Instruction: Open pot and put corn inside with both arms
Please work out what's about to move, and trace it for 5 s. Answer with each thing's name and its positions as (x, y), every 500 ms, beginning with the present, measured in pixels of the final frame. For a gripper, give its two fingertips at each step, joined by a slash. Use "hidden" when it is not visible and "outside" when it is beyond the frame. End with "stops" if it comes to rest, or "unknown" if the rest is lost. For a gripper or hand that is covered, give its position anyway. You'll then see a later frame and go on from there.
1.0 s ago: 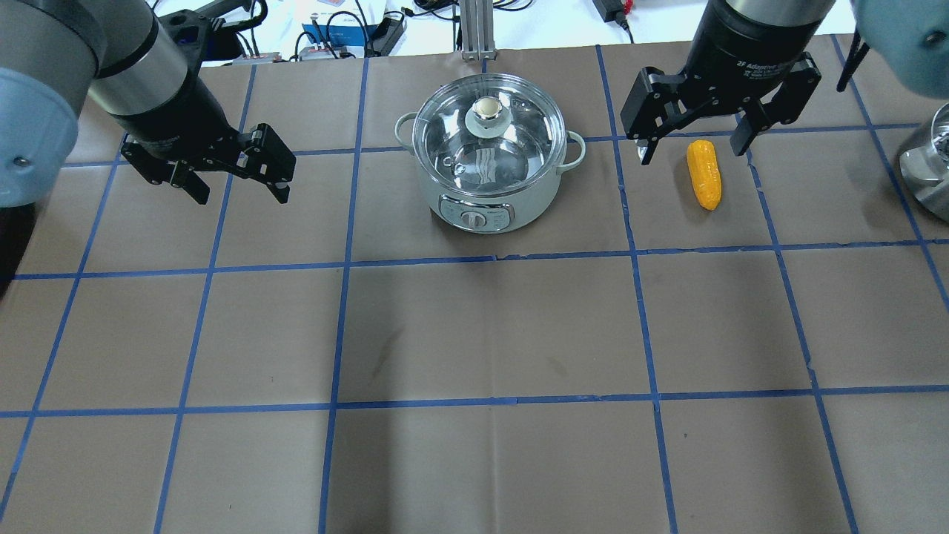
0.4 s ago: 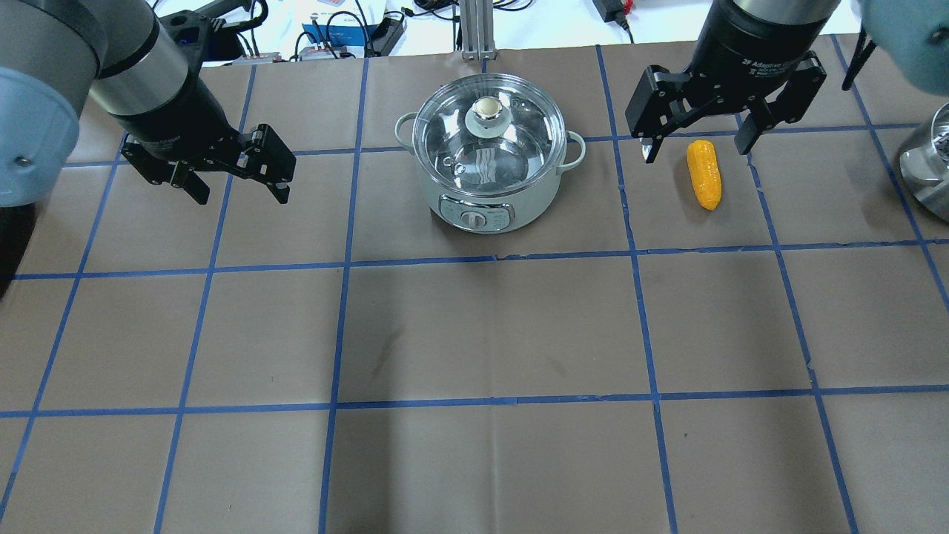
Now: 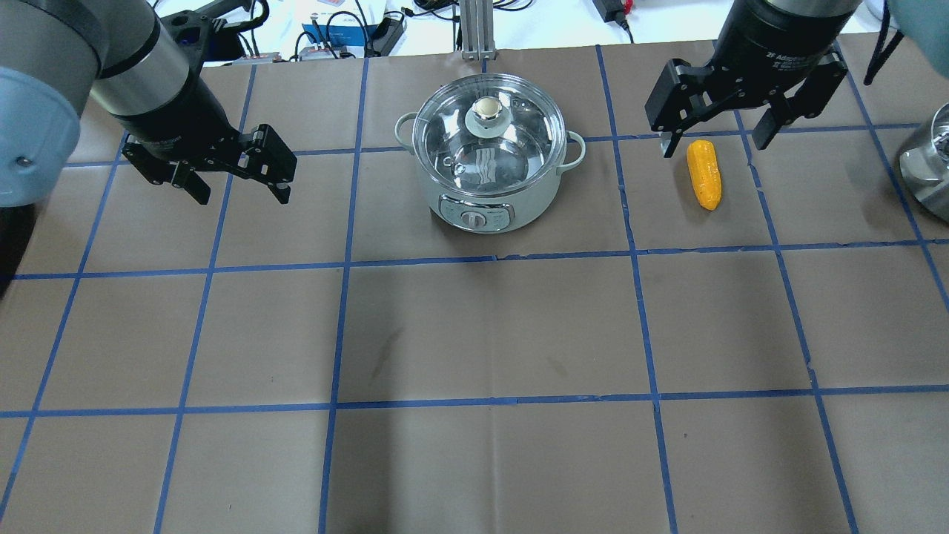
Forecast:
glass pot lid: (488, 131) (488, 131) (488, 131) (488, 131) (488, 131) (488, 131) (488, 131) (488, 131) (488, 131) (490, 131) (461, 121)
yellow corn cob: (704, 174) (704, 174) (704, 174) (706, 172) (708, 170) (717, 162) (741, 145) (745, 151) (746, 154) (746, 154) (733, 151)
robot's left gripper: (210, 198)/(283, 197) (211, 198)/(284, 198) (211, 197)/(284, 196) (247, 151)/(319, 148) (365, 101)/(430, 100) (430, 103)/(489, 98) (456, 116)/(512, 110) (459, 121)/(514, 115) (462, 122)/(516, 115) (468, 118)/(512, 112) (462, 104)/(493, 100)
robot's right gripper: (667, 150)/(752, 144) (700, 114)/(776, 103) (715, 124)/(771, 114) (686, 160)/(731, 152) (684, 174)/(717, 167) (701, 157)/(720, 154) (728, 137)/(749, 134) (728, 147)/(750, 144) stops

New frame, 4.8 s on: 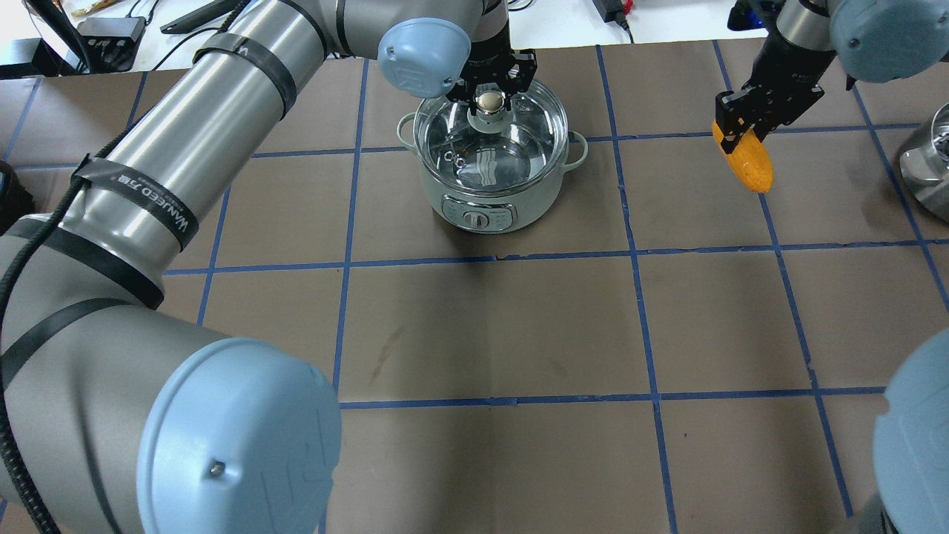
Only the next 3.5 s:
glass pot lid: (491, 129) (394, 102) (288, 125) (274, 177) (279, 189) (283, 196) stops
yellow corn cob: (746, 154) (703, 142) (572, 130) (493, 142) (492, 148) stops
robot's left gripper: (473, 113)/(503, 109) (384, 79)/(417, 76) (266, 108)/(296, 105) (252, 163)/(278, 159) (259, 176)/(285, 172) (249, 145)/(297, 137) (216, 130)/(277, 127) (219, 131)/(295, 135)
robot's right gripper: (727, 150)/(749, 146) (692, 137)/(715, 133) (550, 124)/(573, 123) (481, 134)/(502, 133) (484, 148)/(504, 147) (500, 122)/(552, 117) (600, 150)/(668, 143) (632, 166)/(706, 157)

